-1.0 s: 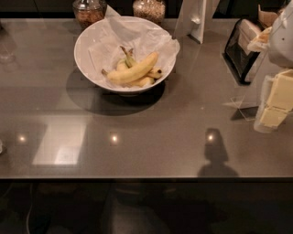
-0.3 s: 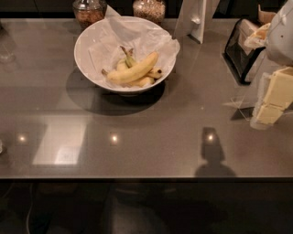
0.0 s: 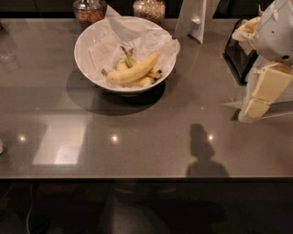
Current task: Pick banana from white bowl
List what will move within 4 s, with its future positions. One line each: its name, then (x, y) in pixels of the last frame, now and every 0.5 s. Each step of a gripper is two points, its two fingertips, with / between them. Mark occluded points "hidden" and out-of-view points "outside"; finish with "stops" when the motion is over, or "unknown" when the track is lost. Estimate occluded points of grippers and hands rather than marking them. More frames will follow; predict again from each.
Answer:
robot gripper: (245, 119)/(234, 36) (217, 104)/(203, 28) (188, 93)/(174, 24) (170, 86)/(153, 25) (155, 80)/(140, 27) (146, 75)/(137, 42) (141, 74)/(136, 53) (139, 83)/(133, 59) (137, 85)/(131, 64)

